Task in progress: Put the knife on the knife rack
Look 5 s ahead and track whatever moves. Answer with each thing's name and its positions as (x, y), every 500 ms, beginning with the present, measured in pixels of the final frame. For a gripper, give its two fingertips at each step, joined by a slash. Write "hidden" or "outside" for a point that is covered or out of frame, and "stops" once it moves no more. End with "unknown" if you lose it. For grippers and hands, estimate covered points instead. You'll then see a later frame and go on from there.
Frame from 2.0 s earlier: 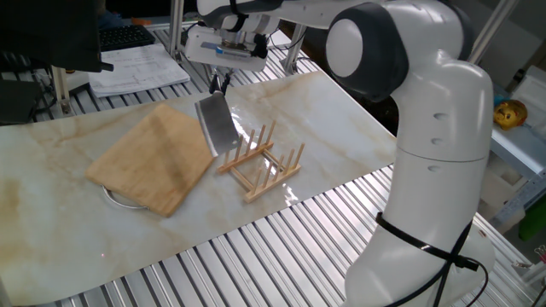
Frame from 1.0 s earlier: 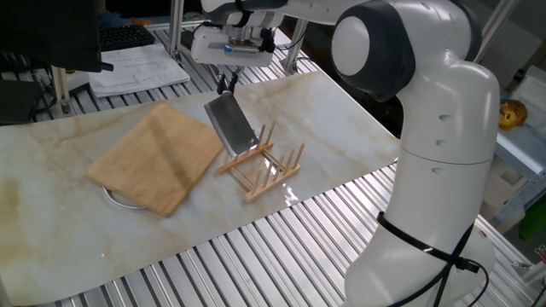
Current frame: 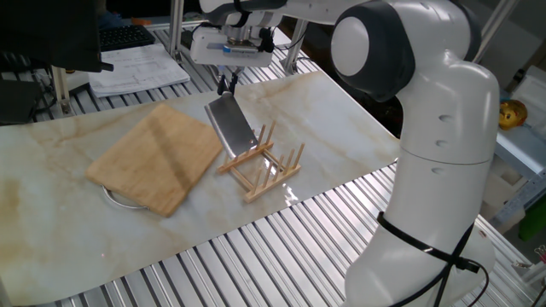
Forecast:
steel cleaver: (230, 121) (230, 122) (231, 123) (240, 120) (248, 121) (255, 122) (261, 123) (268, 124) (269, 127) (270, 130) (270, 137)
gripper: (229, 95)/(222, 95) (229, 94)/(223, 94) (230, 94)/(224, 94) (233, 92)/(227, 93) (240, 92)/(233, 93) (248, 92)/(242, 94) (251, 93)/(245, 95) (255, 94)/(249, 96) (257, 96)/(251, 99) (259, 100)/(254, 103) (260, 107)/(254, 110)

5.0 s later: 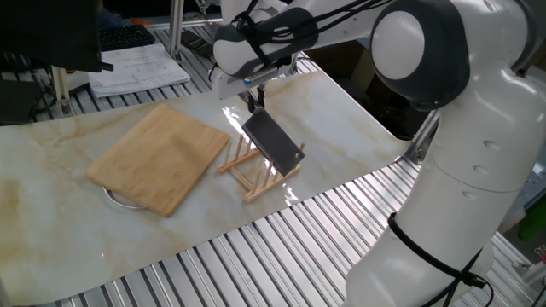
steel cleaver: (270, 137) (269, 143) (266, 149) (264, 152) (263, 154) stops
gripper: (260, 108)/(254, 111) (259, 113)/(253, 116) (257, 118)/(251, 121) (256, 121)/(250, 124) stops

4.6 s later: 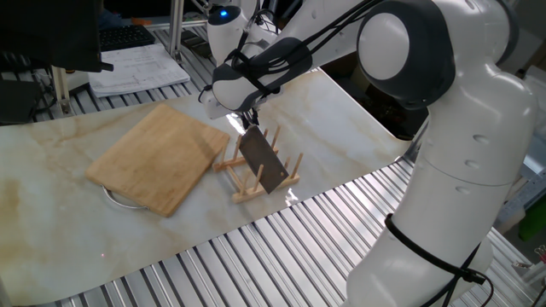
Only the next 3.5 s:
gripper: (254, 125)/(248, 127) (254, 125)/(248, 127) (254, 125)/(248, 127) (260, 122)/(243, 129) (265, 118)/(237, 127) (264, 114)/(234, 120) (262, 111)/(232, 115) (257, 106)/(227, 108)

